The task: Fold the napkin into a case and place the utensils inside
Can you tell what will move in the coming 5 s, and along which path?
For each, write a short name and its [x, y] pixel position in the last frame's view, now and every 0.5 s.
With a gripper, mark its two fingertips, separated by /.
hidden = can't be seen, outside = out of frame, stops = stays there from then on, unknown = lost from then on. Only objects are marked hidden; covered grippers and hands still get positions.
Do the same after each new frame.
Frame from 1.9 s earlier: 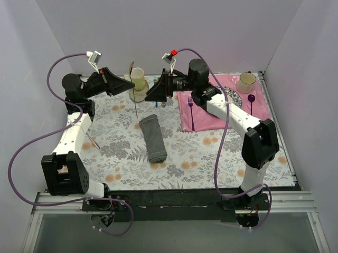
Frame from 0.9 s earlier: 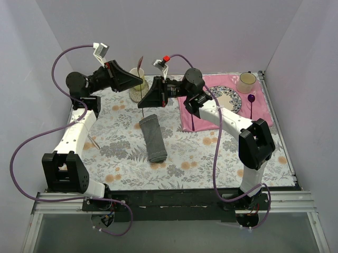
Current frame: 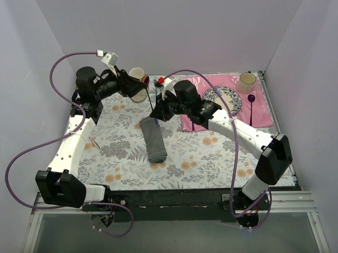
iridescent spoon: [151, 100] [151, 105] [153, 107] [153, 107] [153, 107] [144, 109] [141, 112] [142, 116] [146, 116] [149, 117] [152, 121]
robot's left gripper: [139, 80]/[145, 83] [146, 79]/[148, 80] [145, 81]/[147, 83] [143, 84]/[147, 87] [144, 88]/[146, 89] [133, 90]/[134, 90] [136, 100]/[137, 101] [137, 101]/[138, 101] [144, 100]/[144, 100] [147, 102]/[147, 102] [151, 107]/[151, 108]
robot's right gripper: [151, 114]/[151, 114] [153, 118]/[153, 118] [156, 118]/[156, 118] [156, 118]/[156, 118] [156, 120]/[158, 119] [165, 134]/[168, 127] [164, 145]/[164, 144] [163, 152]/[163, 152] [168, 158]/[168, 157] stops

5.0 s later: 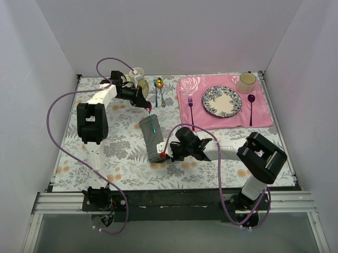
iridescent spoon: [152, 121] [154, 128] [155, 131] [156, 133] [155, 134] [153, 129] [153, 129] [153, 129] [153, 129] [153, 131] [154, 133]
robot's left gripper: [150, 107]/[151, 107] [153, 115]/[154, 115] [154, 118]/[155, 118] [155, 121]/[156, 121] [155, 121]/[157, 122] [148, 106]/[152, 109] [147, 101]/[150, 103] [150, 102]/[152, 104] [149, 106]/[150, 109] [150, 115]/[151, 117] [148, 112]/[150, 115]
robot's right gripper: [166, 157]/[166, 157] [166, 157]/[166, 157] [166, 157]/[166, 157] [166, 157]/[166, 157] [166, 157]/[166, 157] [168, 158]/[168, 157] [169, 157]/[169, 155] [163, 161]/[163, 160] [162, 166]/[162, 166] stops

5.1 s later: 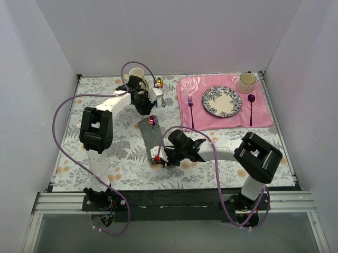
silver fork: [88, 135] [88, 135] [88, 135] [88, 135] [95, 136] [115, 141] [121, 129] [130, 112] [134, 113] [139, 117] [142, 121]
robot's left gripper: [147, 111]/[149, 114] [101, 96]/[109, 98] [74, 112]/[82, 114] [73, 120]/[81, 123] [83, 125]/[86, 126] [111, 127]/[112, 127] [114, 112]/[115, 113] [127, 93]/[127, 94] [129, 96]/[130, 97] [133, 98]/[133, 99] [136, 106]/[136, 106]
robot's right gripper: [163, 165]/[163, 165] [163, 166]/[161, 157] [160, 160]/[159, 144] [161, 157]/[160, 141] [161, 156]/[160, 140] [162, 157]/[162, 141] [167, 159]/[166, 143] [172, 164]/[170, 149] [172, 164]/[171, 149] [169, 160]/[168, 150] [165, 162]/[164, 158]

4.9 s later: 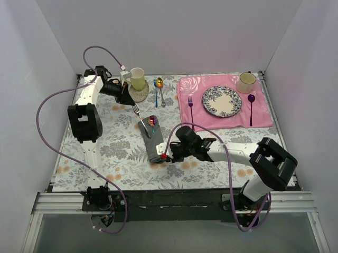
silver fork: [142, 121] [143, 123] [144, 126] [145, 126] [145, 126] [145, 123] [145, 126] [146, 129] [148, 132] [150, 135] [151, 138]
robot's left gripper: [135, 104]/[136, 105] [138, 108]/[138, 108] [140, 111]/[140, 111] [140, 111]/[140, 111] [140, 111]/[140, 111] [140, 109]/[140, 109] [139, 114]/[139, 114] [140, 114]/[140, 114] [144, 118]/[144, 118] [147, 121]/[148, 121] [146, 121]/[147, 122]
robot's right gripper: [165, 160]/[164, 156] [164, 162]/[163, 159] [166, 163]/[165, 160] [167, 166]/[166, 164] [162, 165]/[161, 162] stops

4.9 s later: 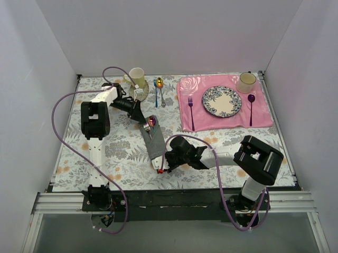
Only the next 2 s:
robot's left gripper: [146, 122]/[147, 122] [144, 116]/[146, 118] [135, 97]/[144, 105] [109, 84]/[124, 85] [112, 120]/[127, 118]
robot's right gripper: [161, 164]/[160, 161] [161, 166]/[160, 162] [165, 174]/[161, 166] [172, 157]/[173, 138] [205, 127]/[220, 118]

